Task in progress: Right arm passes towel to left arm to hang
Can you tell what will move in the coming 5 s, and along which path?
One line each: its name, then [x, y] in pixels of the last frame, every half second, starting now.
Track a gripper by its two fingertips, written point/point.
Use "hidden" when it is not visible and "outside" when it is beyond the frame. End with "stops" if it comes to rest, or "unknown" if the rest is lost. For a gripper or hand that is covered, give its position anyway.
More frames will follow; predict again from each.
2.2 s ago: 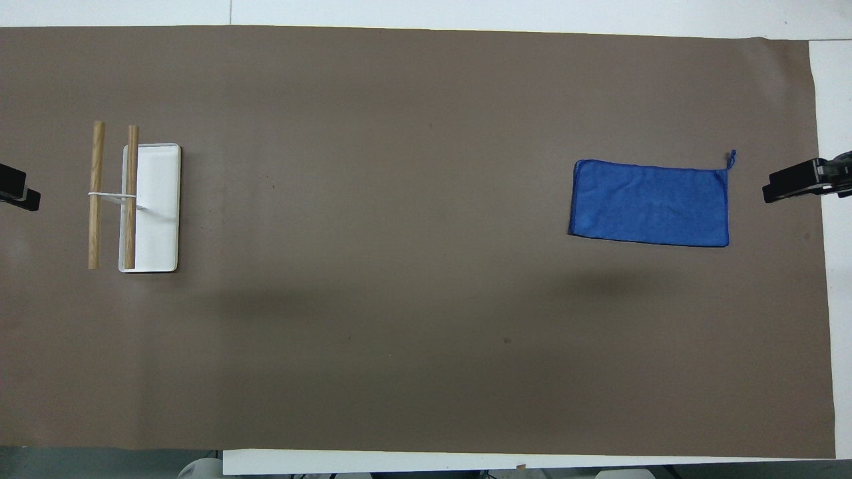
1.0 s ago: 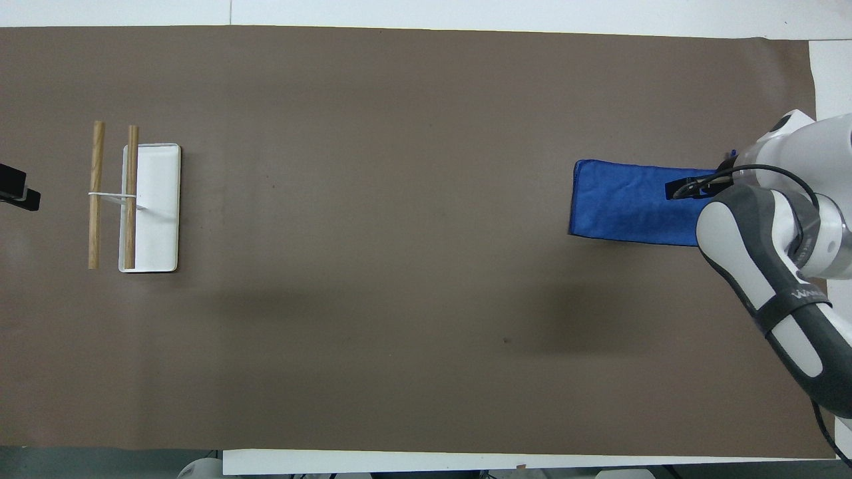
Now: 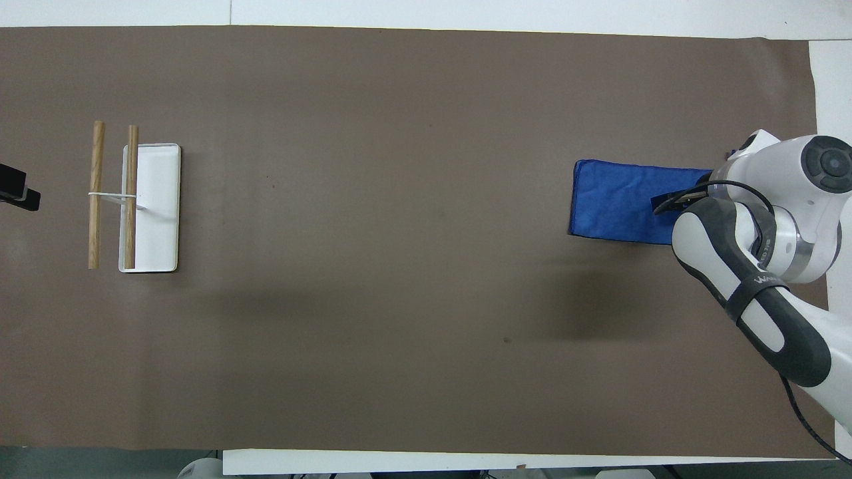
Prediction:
blue towel: [650, 204] [650, 204] [653, 206] [638, 205] [582, 209] [487, 218] [365, 220] [264, 201] [222, 199] stops
robot's left gripper: [30, 202]/outside [30, 202]/outside [30, 202]/outside [30, 202]/outside [30, 202]/outside [45, 186]/outside [112, 176]/[88, 238] [147, 186]/[142, 248] [174, 175]/[176, 235] [184, 181]/[187, 229] [193, 205]/[193, 209]
robot's right gripper: [699, 200]/[655, 206] [694, 205]/[657, 210] [681, 206]/[671, 208] [666, 206]/[660, 206] [616, 208]/[609, 206] [504, 205]/[497, 200] [375, 204]/[369, 197] [274, 181]/[270, 172] [236, 183]/[233, 174] stops

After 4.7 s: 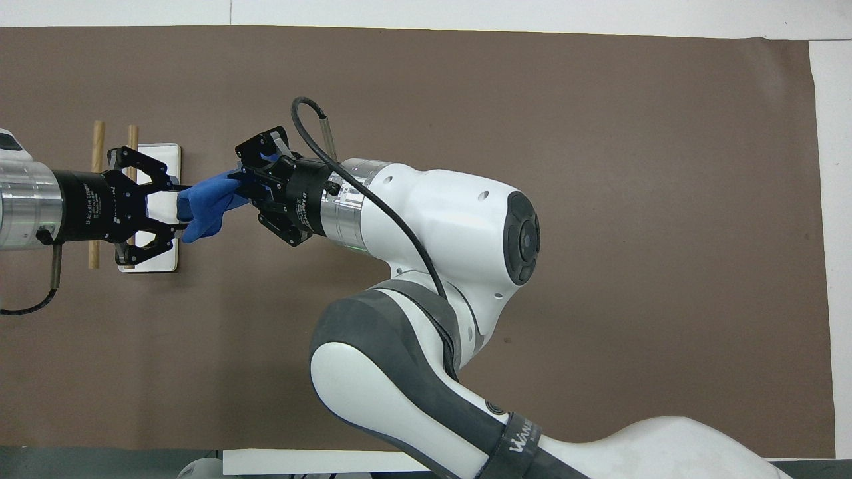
blue towel: [217, 200] [216, 200] [213, 201] [228, 195] [230, 196] [197, 207] [170, 197] [150, 191] [127, 181] [110, 166] [101, 157]
robot's left gripper: [189, 188]/[192, 226] [193, 205]/[193, 208] [193, 204]/[193, 206] [186, 190]/[186, 192] [165, 164]/[165, 166] [146, 174]/[145, 176] [134, 165]/[132, 166] [106, 151]/[105, 152] [63, 141]/[62, 142] [40, 116]/[38, 116] [29, 99]/[26, 98]
robot's right gripper: [237, 183]/[233, 173] [236, 183]/[233, 174] [236, 184]/[233, 173] [254, 206]/[232, 146] [350, 189]/[306, 154] [505, 187]/[459, 177] [690, 199]/[635, 196] [798, 195]/[733, 186] stops

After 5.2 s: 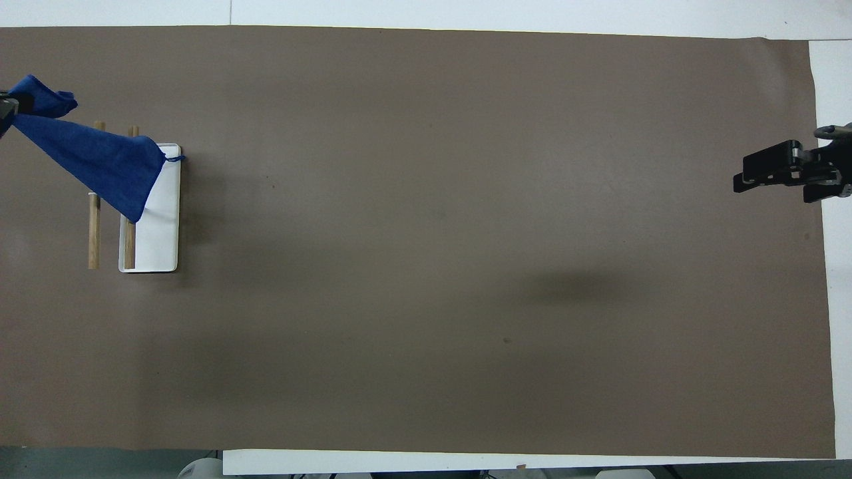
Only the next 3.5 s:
blue towel: [98, 154] [100, 162] [102, 174] [117, 183] [125, 186] stops
robot's left gripper: [27, 100]/[24, 99] [22, 114]/[19, 112] [13, 152]/[11, 151] [3, 178]/outside [18, 199]/outside [17, 210]/outside [48, 215]/outside [50, 205]/outside
robot's right gripper: [805, 195]/[738, 185] [816, 194]/[747, 188] [816, 194]/[747, 190] [816, 194]/[747, 190] [816, 194]/[747, 190] [818, 195]/[749, 189] [833, 196]/[763, 189] [838, 197]/[768, 189]

